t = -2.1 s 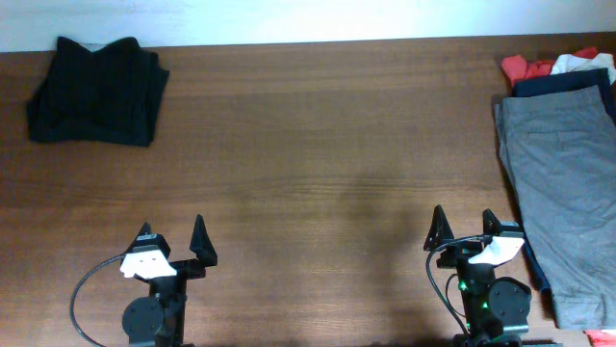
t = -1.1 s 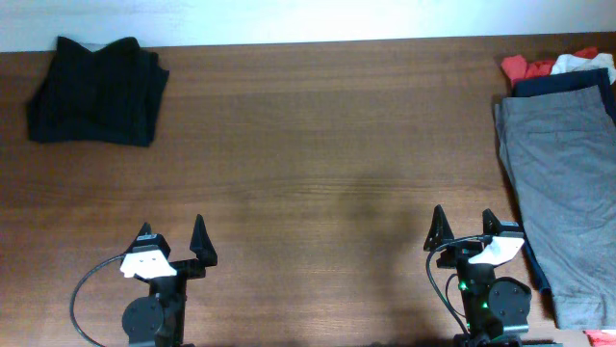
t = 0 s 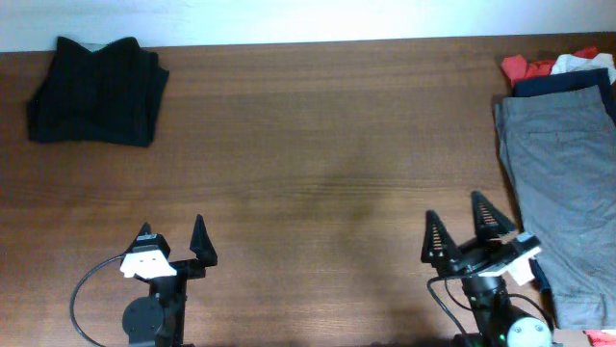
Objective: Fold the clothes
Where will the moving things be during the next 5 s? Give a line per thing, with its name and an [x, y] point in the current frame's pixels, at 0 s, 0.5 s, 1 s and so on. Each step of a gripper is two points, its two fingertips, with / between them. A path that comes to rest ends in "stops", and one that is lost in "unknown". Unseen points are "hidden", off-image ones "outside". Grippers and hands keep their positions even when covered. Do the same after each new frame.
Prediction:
grey shorts: [570, 200] [570, 200] [570, 200] [570, 200] [570, 200] [570, 200] [573, 199] [574, 194] [501, 190] [383, 194] [346, 195]
robot's right gripper: [432, 211]/[476, 192] [499, 96]/[571, 102] [504, 75]/[563, 74] [492, 103]/[542, 100] [489, 112]/[534, 110] [497, 122]/[528, 120] [523, 100]/[523, 100] [560, 88]/[561, 88] [475, 35]/[476, 35] [226, 155]/[245, 144] [395, 127]/[451, 122]

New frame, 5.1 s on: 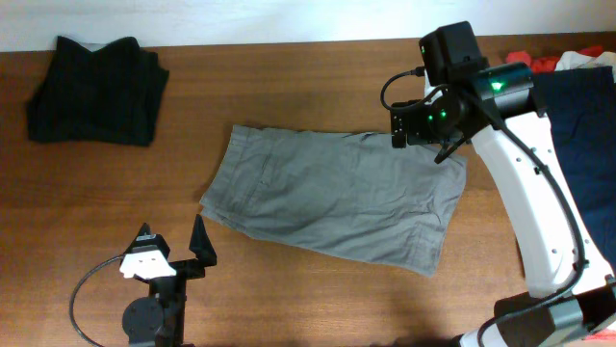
grey shorts: [339, 196] [339, 196] [339, 196] [339, 196] [311, 189] [265, 176] [304, 179] [310, 181] [315, 179] stops
robot's left gripper: [143, 225]/[193, 216] [142, 199]/[193, 197] [156, 122]/[207, 124] [192, 162]/[230, 157] [232, 185]/[233, 185] [160, 152]/[160, 152] [270, 143]/[271, 143] [304, 160]/[338, 165] [270, 149]/[271, 149] [266, 141]/[266, 141] [255, 102]/[255, 102]
robot's right gripper: [397, 129]/[452, 126] [392, 117]/[446, 115] [391, 116]/[446, 114] [391, 124]/[445, 121] [391, 124]/[445, 121] [374, 137]/[422, 134] [360, 167]/[372, 169] [387, 164]/[412, 171] [378, 136]/[378, 136] [373, 148]/[373, 148] [388, 143]/[388, 143]

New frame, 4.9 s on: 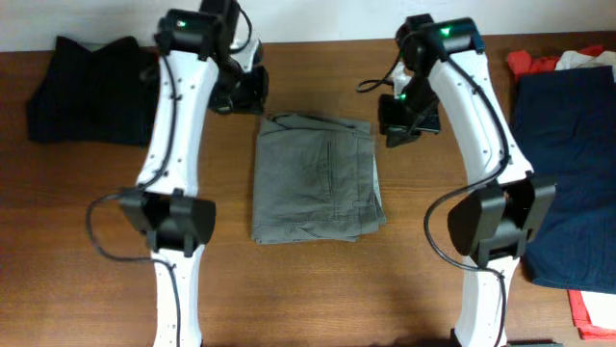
grey shorts: [315, 179] [315, 179] [314, 179] [292, 169] [271, 158] [186, 103] [146, 74] [123, 74] [116, 79] [110, 85] [107, 87]
robot's left gripper: [264, 108]/[264, 108] [261, 210]/[261, 210] [251, 221]/[251, 221] [236, 180]/[271, 173] [245, 168]/[245, 168] [130, 65]/[130, 65] [94, 36]/[94, 36] [53, 55]/[53, 55] [62, 48]/[62, 48] outside/[40, 28] [121, 98]/[150, 82]
robot's right gripper: [387, 142]/[388, 142] [376, 209]/[376, 209] [378, 218]/[378, 218] [456, 136]/[499, 156] stops

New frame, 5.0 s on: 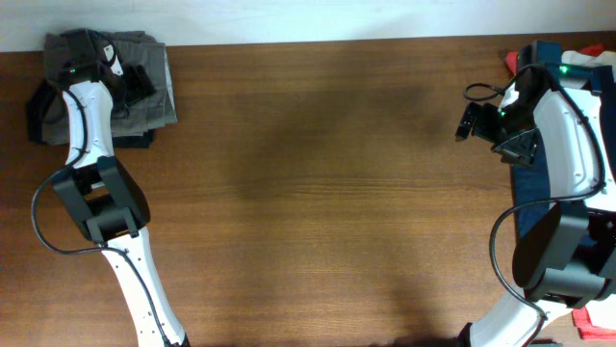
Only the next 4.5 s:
robot's left gripper: [122, 97]/[149, 82] [83, 121]/[135, 95] [135, 175]/[194, 162] [145, 213]/[204, 212] [143, 213]/[198, 211] [152, 221]/[203, 217] stops
robot's right gripper: [458, 136]/[500, 156] [458, 136]/[501, 156] [458, 135]/[501, 156] [459, 135]/[502, 155] [459, 135]/[502, 155] [459, 135]/[502, 155] [480, 113]/[527, 134] [489, 152]/[543, 166] [448, 202]/[499, 201] [441, 207]/[491, 209]

